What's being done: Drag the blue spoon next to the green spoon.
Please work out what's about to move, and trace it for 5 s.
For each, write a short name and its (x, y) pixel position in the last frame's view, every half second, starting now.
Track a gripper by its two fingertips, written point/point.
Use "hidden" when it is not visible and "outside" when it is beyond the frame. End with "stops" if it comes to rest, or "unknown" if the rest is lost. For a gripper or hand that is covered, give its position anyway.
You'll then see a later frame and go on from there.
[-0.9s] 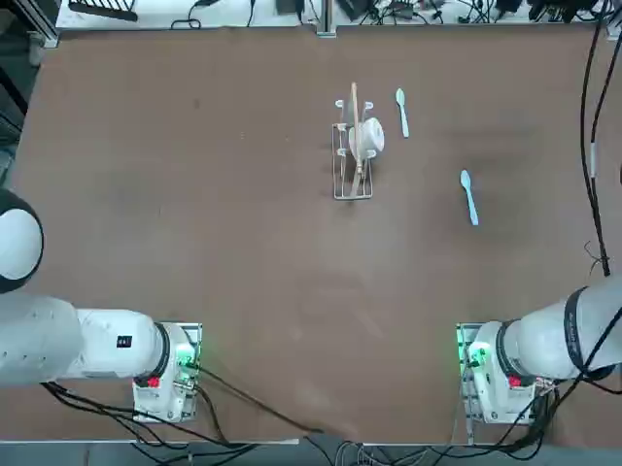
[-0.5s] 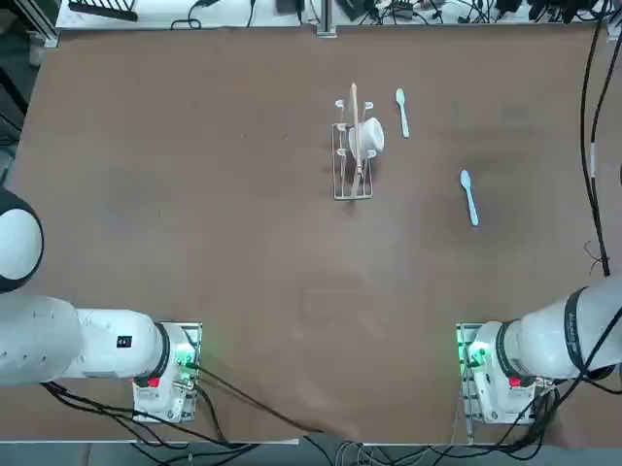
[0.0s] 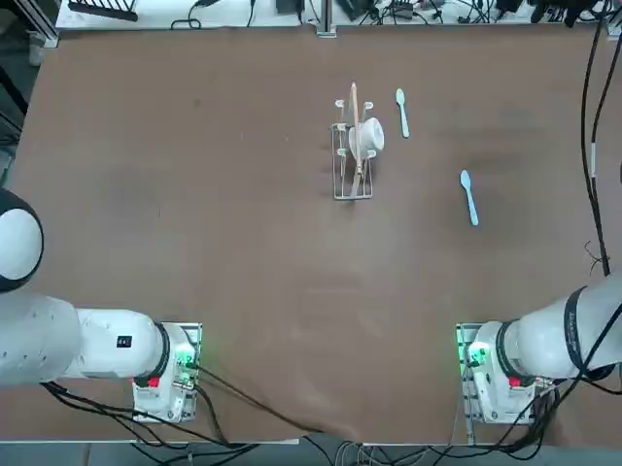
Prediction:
blue spoon: (469, 196) (469, 196) (469, 196) (469, 196) (469, 196) (469, 196) (469, 196) (469, 196) (469, 195) (466, 177) (462, 135)
right gripper: (534, 22)/(569, 26) (520, 54)/(552, 57) (497, 100)/(524, 103) (472, 150)/(497, 151) (465, 176)/(488, 178) (460, 196)/(481, 197) (462, 197)/(478, 197) (464, 197)/(475, 197) (465, 195)/(472, 195) (462, 178)/(469, 178) (458, 135)/(466, 135)

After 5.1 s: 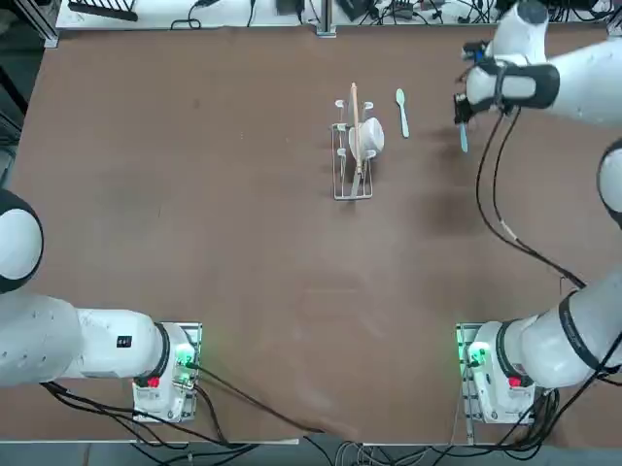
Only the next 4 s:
blue spoon: (462, 123) (447, 118) (433, 112) (425, 111) stops
right gripper: (458, 123)/(466, 123) (443, 118)/(451, 118) (429, 113)/(437, 113) (420, 112)/(429, 112) (418, 100)/(431, 100) (432, 70)/(453, 70) (498, 21)/(525, 21) outside outside

